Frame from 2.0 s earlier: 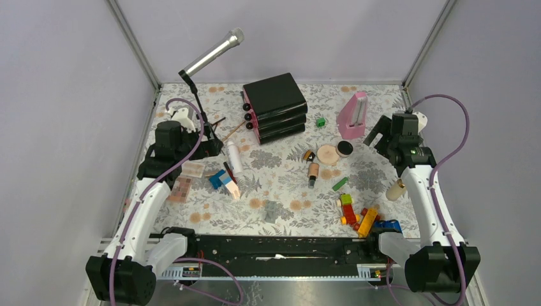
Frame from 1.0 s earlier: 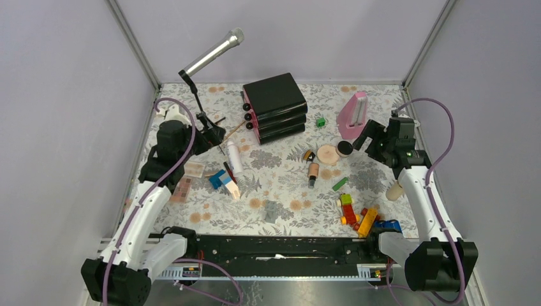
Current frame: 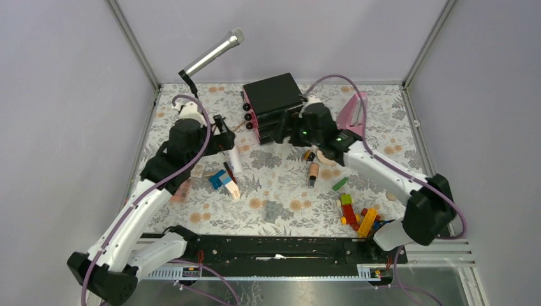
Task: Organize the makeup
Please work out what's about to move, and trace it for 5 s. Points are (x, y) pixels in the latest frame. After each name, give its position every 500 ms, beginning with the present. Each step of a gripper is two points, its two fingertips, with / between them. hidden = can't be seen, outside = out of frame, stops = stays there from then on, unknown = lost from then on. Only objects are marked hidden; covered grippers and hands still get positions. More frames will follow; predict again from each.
black drawer organizer: (275, 107) (275, 107) (275, 107) (277, 106) (280, 105) (290, 100) (295, 98) stops
pink drawer with black knob: (270, 98) hidden hidden hidden (276, 96) (286, 94) (291, 94) stops
robot's left gripper: (209, 139)/(233, 134) (191, 149)/(218, 145) (189, 149)/(215, 144) (189, 148)/(215, 143) (189, 148)/(215, 143) (189, 148)/(215, 143) (189, 148)/(215, 143) (191, 148)/(217, 143) (218, 143)/(242, 143) (240, 131)/(264, 132) (244, 125)/(267, 127)
robot's right gripper: (271, 135)/(290, 137) (251, 129)/(275, 130) (250, 118)/(274, 120) (256, 119)/(279, 121) (265, 122)/(286, 120) (291, 121)/(313, 119) (290, 121)/(313, 117) (298, 128)/(322, 125) (313, 133)/(337, 134) (319, 146)/(342, 145) (321, 151)/(344, 150)

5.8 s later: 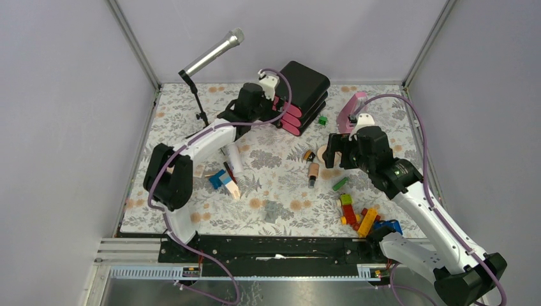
pink drawer with black knob: (291, 94) (291, 94) (291, 94) (291, 94) (289, 97) (284, 103) (280, 108) (276, 112) (274, 115) stops
robot's left gripper: (262, 105)/(281, 113) (269, 106)/(283, 113) (272, 105)/(284, 111) (276, 105)/(281, 108) (274, 107)/(279, 110) (266, 116)/(271, 119) (261, 122)/(266, 125) (260, 124)/(265, 127) (257, 125)/(264, 129) (256, 122)/(266, 129) (254, 118)/(268, 127)

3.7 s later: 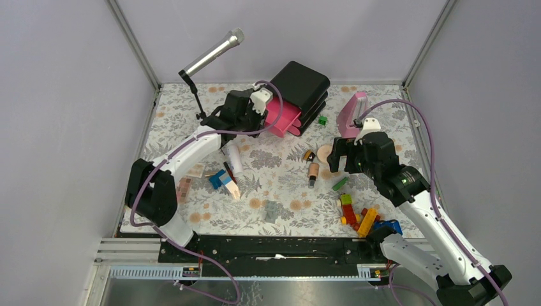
robot's left gripper: (258, 125)/(263, 128) (256, 123)/(266, 129) (255, 122)/(267, 129) (251, 112)/(268, 120) (229, 111)/(255, 115) (210, 138)/(236, 140) (204, 146)/(231, 147) stops
robot's right gripper: (328, 158)/(353, 156) (328, 158)/(353, 156) (328, 158)/(353, 156) (328, 158)/(352, 156) (326, 158)/(351, 158) (325, 160)/(349, 162) (326, 158)/(350, 161) (328, 161)/(351, 166) (323, 150)/(344, 157) (328, 153)/(344, 159) (330, 158)/(340, 163)

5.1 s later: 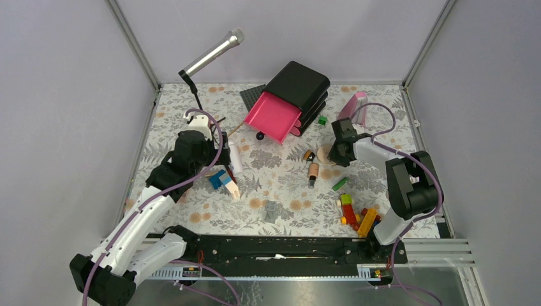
round beige powder puff: (327, 154) (326, 154) (324, 150) (316, 140) (290, 123) (276, 114) (269, 109) stops
robot's right gripper: (332, 160)/(337, 163) (333, 161)/(333, 161) (332, 149)/(332, 149) (329, 142)/(329, 142) (300, 120)/(300, 120) (282, 113)/(282, 113) (278, 108)/(278, 108) (279, 106)/(279, 106) (276, 106)/(283, 108) (273, 108)/(286, 112) (277, 112)/(292, 114)

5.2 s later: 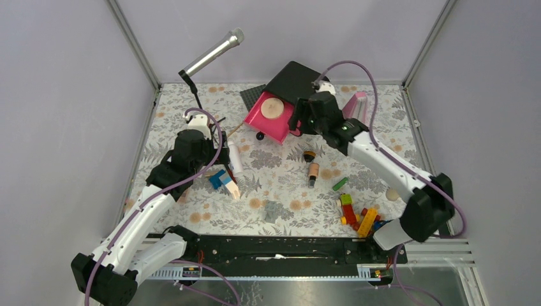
robot's right gripper: (289, 121)/(307, 123) (310, 153)/(332, 155) (301, 157)/(322, 161) (300, 154)/(319, 158) (302, 153)/(319, 157) (302, 156)/(319, 158) (308, 159)/(318, 160) (309, 136)/(321, 137) (276, 114)/(287, 112) (259, 121)/(270, 119) (253, 119)/(270, 117)

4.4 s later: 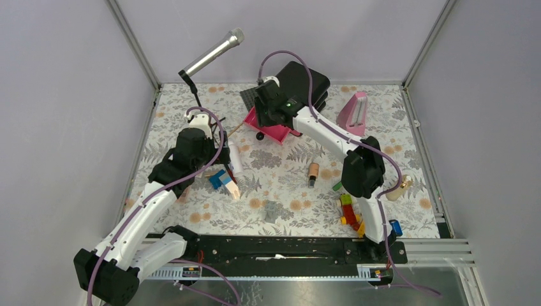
blue and white toy bricks: (225, 183) (226, 184) (228, 184) (229, 185) (231, 185) (232, 186) (234, 186) (235, 186) (239, 188) (252, 192) (252, 192)
white cosmetic bottle: (234, 157) hidden hidden hidden hidden hidden hidden hidden hidden hidden (248, 155)
robot's left gripper: (202, 149)/(228, 149) (202, 149)/(228, 149) (202, 149)/(228, 149) (202, 149)/(228, 150) (203, 150)/(229, 150) (203, 150)/(229, 150) (204, 161)/(229, 156) (210, 173)/(231, 167) (232, 180)/(253, 177) (237, 175)/(260, 172) (213, 167)/(234, 157)
robot's right gripper: (260, 122)/(271, 120) (252, 118)/(269, 117) (273, 123)/(293, 121) (311, 145)/(333, 145) (330, 174)/(351, 178) (316, 170)/(335, 174) (315, 167)/(334, 171) (314, 169)/(333, 171) (314, 172)/(333, 174) stops

